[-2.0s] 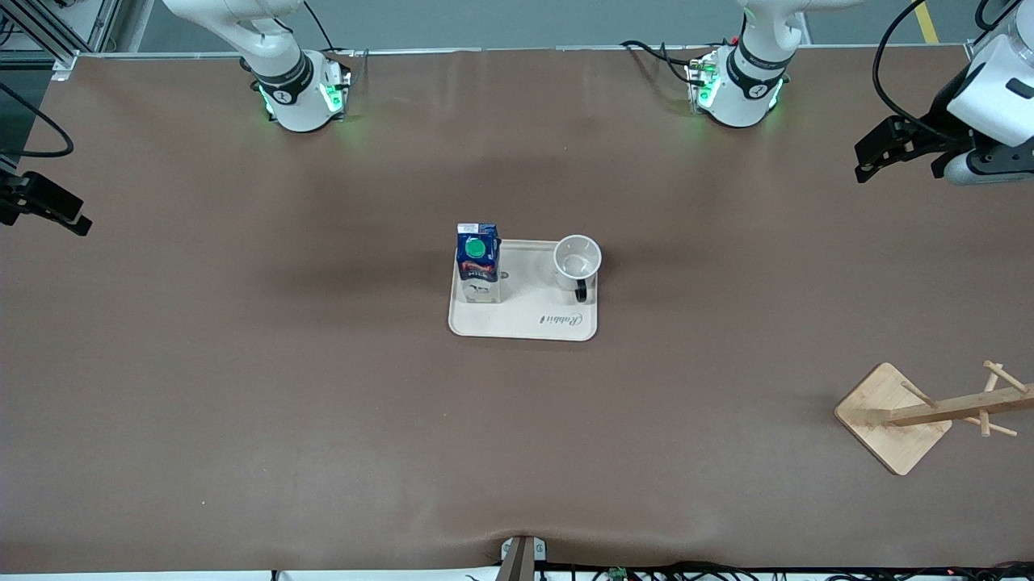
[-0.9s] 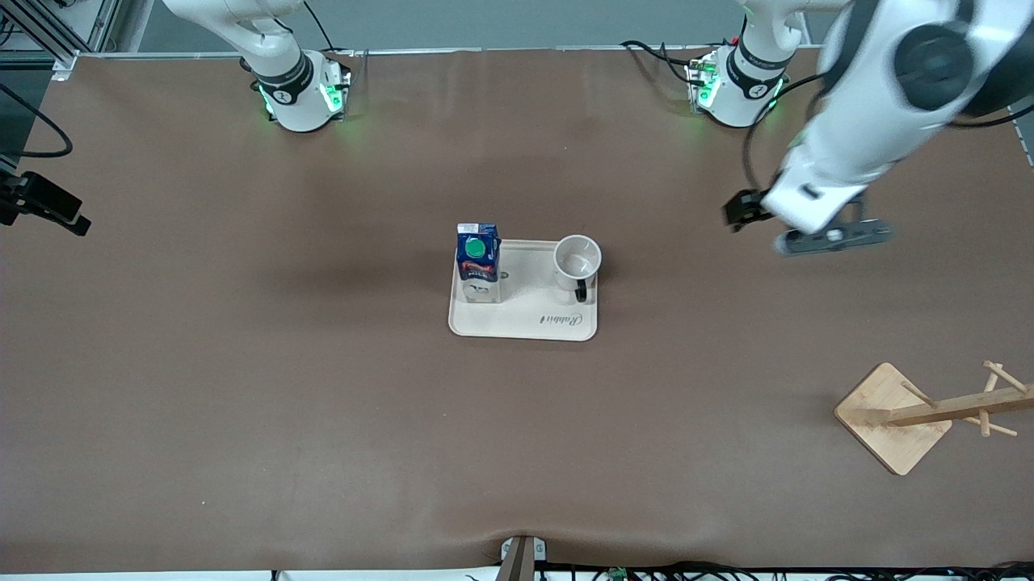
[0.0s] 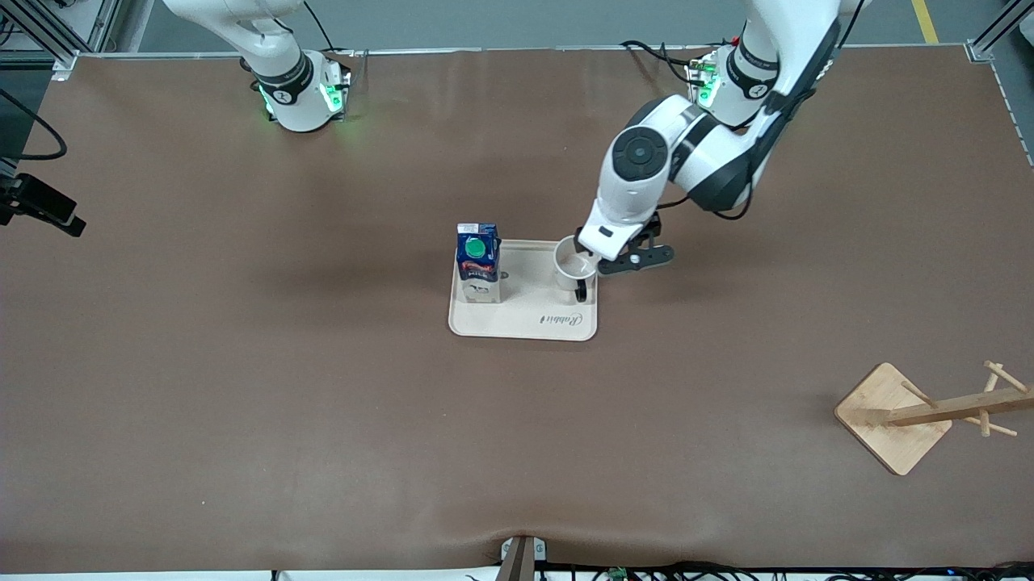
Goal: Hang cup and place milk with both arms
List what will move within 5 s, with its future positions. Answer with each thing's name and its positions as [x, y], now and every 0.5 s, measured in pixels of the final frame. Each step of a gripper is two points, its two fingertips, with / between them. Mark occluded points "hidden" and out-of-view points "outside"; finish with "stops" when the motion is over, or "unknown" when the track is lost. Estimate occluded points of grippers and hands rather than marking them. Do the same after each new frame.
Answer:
white smiley mug: [577, 263] [577, 263] [575, 265] [619, 273] [670, 283] [786, 298] [895, 308] [933, 314] [952, 320] [970, 326] [982, 334]
robot's left gripper: [591, 249]/[636, 240] [586, 253]/[613, 246] [593, 257]/[595, 257] [601, 264]/[604, 263] [681, 272]/[684, 271] [811, 289]/[815, 288] [937, 302]/[941, 301] [967, 308]/[971, 308] [979, 319]/[983, 319] [998, 329]/[1002, 329] [1008, 337]/[1012, 337]
robot's right gripper: [12, 219]/[79, 230] [10, 219]/[77, 230] [11, 219]/[79, 230] [11, 219]/[78, 230] [13, 220]/[80, 230] [94, 262]/[156, 268] [141, 264]/[206, 265] [157, 270]/[219, 270] [280, 266]/[332, 270] [413, 245]/[463, 250] [444, 249]/[492, 255]

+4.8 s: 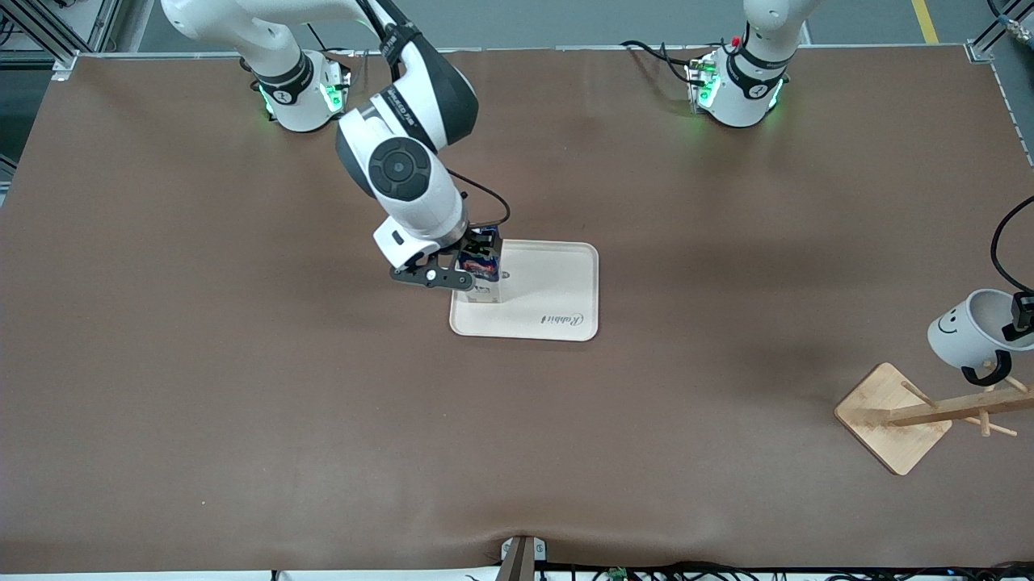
white smiley mug: [979, 332] [987, 336] [970, 377] stops
blue and white milk carton: [478, 263] [478, 263] [460, 270] [341, 277] [217, 292] [201, 293] [201, 292] [204, 288] stops
robot's left gripper: [1008, 336]/[1012, 336] [1020, 340]/[1024, 340] [1000, 341]/outside [970, 286]/[1032, 285] [925, 253]/[989, 246] [901, 241]/[968, 240] [876, 201]/[947, 200] [854, 174]/[925, 172] [848, 173]/[917, 173] [856, 175]/[924, 173] [857, 176]/[925, 174]
robot's right gripper: [438, 249]/[485, 254] [452, 249]/[499, 253] [443, 258]/[476, 264] [312, 268]/[344, 277] [163, 287]/[194, 297] [157, 290]/[184, 298] [156, 286]/[187, 293] [139, 294]/[183, 303] [103, 315]/[158, 320] [37, 330]/[106, 333] [15, 283]/[83, 288]

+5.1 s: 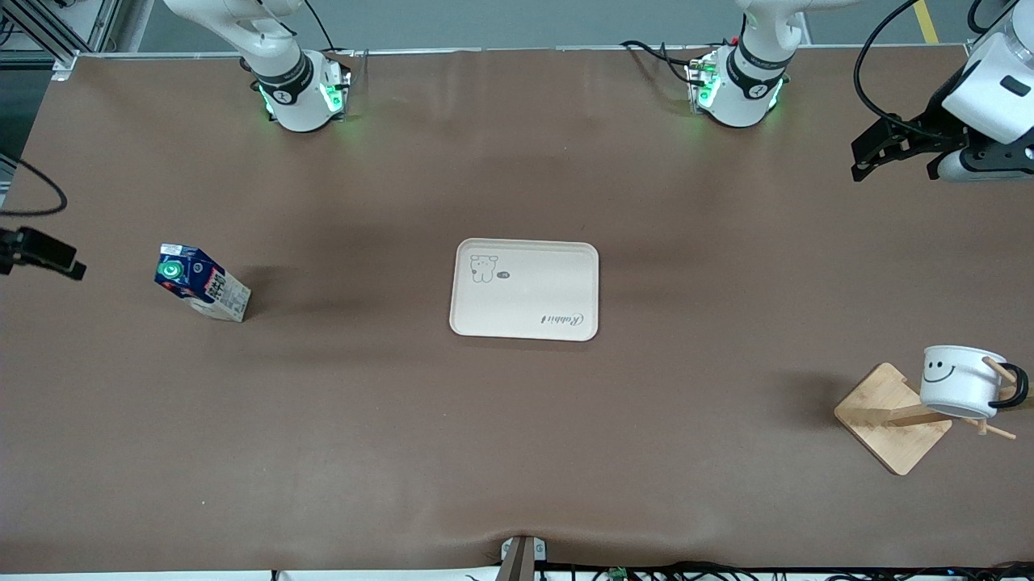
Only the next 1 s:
robot's right gripper: [12, 268]/[79, 273] [50, 235]/[110, 240] [53, 239]/[113, 243]

